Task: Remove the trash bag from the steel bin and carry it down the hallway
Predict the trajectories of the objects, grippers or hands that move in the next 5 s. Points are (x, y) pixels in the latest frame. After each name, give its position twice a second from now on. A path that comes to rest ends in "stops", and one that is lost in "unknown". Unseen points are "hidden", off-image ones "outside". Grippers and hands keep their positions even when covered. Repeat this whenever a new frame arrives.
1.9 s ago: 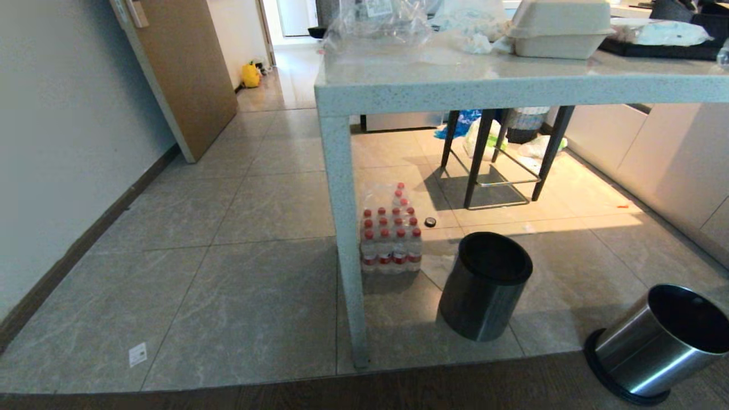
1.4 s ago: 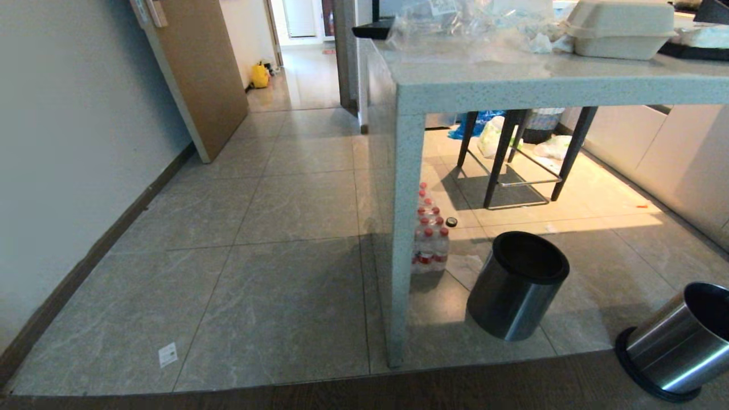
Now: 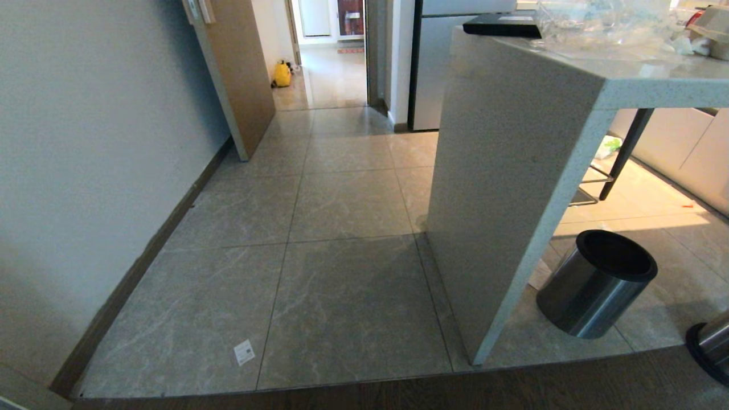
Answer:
white plastic trash bag with green print: hidden hidden hidden (547, 409) (610, 408) hidden hidden hidden hidden hidden hidden

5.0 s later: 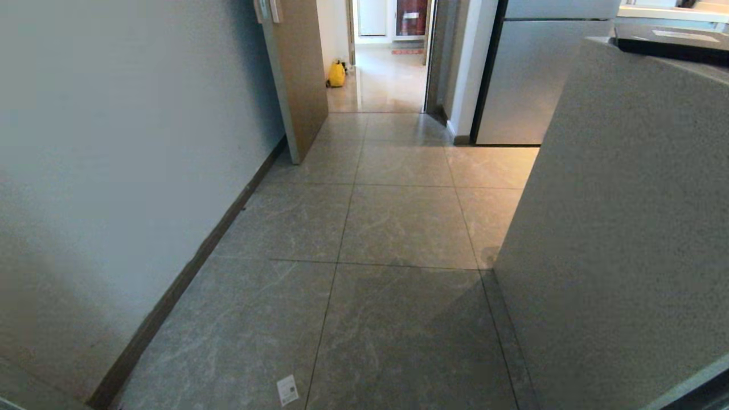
white plastic trash bag with green print: hidden hidden (561, 401) (561, 401) (563, 401) hidden hidden hidden (575, 405) hidden hidden

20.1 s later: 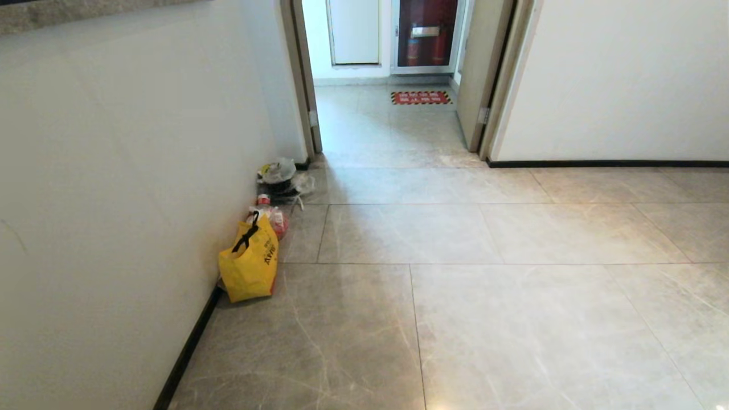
white plastic trash bag with green print: hidden hidden hidden hidden hidden hidden hidden hidden (536, 404) (561, 395) (545, 399)

